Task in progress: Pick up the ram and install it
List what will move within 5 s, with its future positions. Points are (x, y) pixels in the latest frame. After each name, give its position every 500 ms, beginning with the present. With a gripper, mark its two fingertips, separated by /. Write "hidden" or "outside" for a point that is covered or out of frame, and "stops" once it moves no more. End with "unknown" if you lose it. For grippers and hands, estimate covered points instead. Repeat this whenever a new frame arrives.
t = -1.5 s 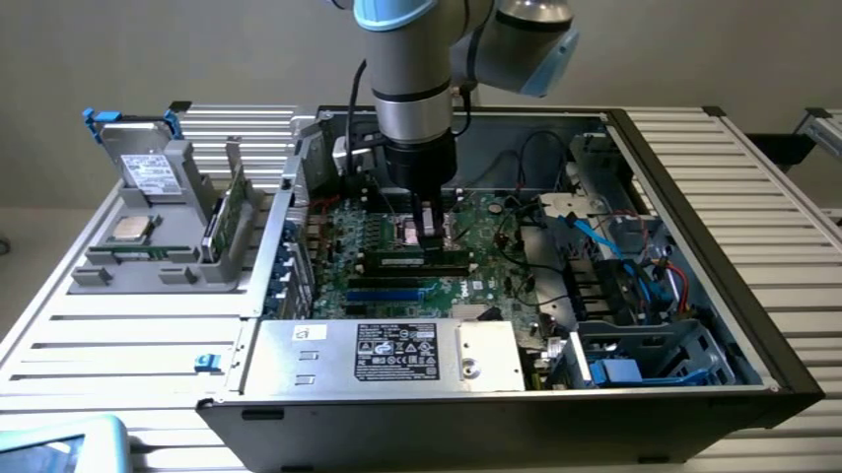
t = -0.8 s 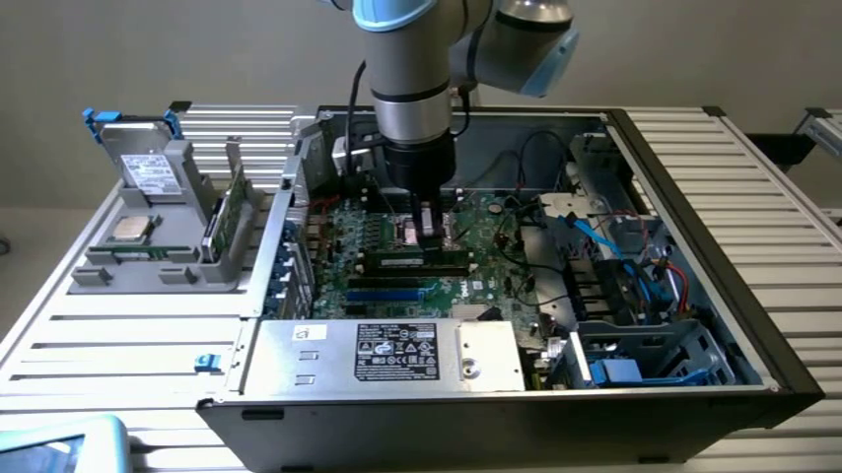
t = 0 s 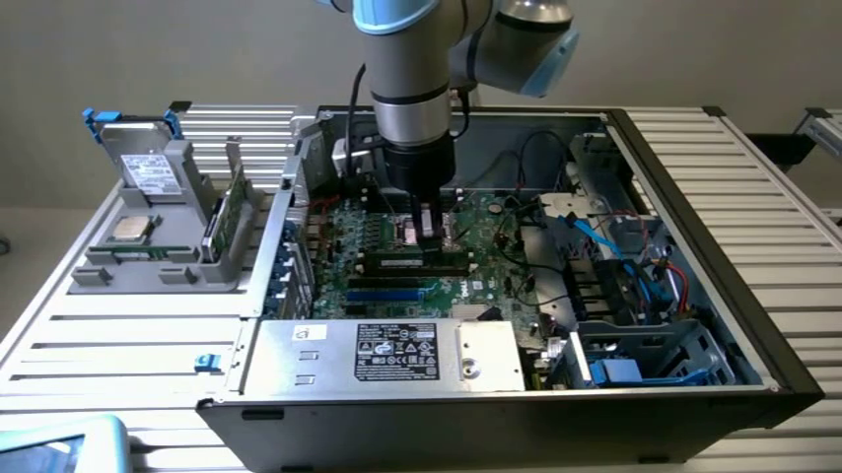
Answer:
gripper: (433, 256)/(433, 258) (433, 256)/(433, 260) (433, 251)/(433, 260) (436, 242)/(437, 252) (441, 236)/(442, 245) (443, 234)/(444, 244) (443, 234)/(444, 244) (443, 235)/(444, 243) (443, 239)/(443, 239) stops

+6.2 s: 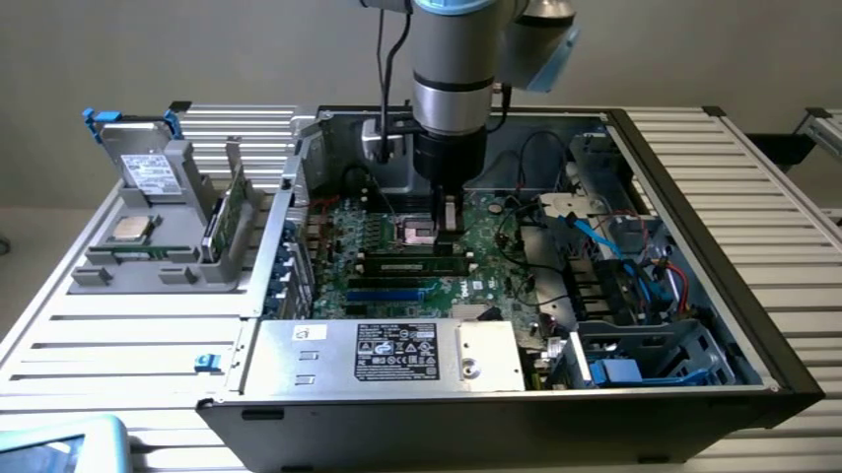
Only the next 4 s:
gripper: (442, 251)/(442, 252) (442, 252)/(442, 252) (442, 253)/(442, 254) (443, 254)/(443, 255) (443, 256)/(443, 257) (442, 258)/(443, 259) (441, 254)/(441, 255) (426, 254)/(426, 255) (409, 254)/(409, 255)

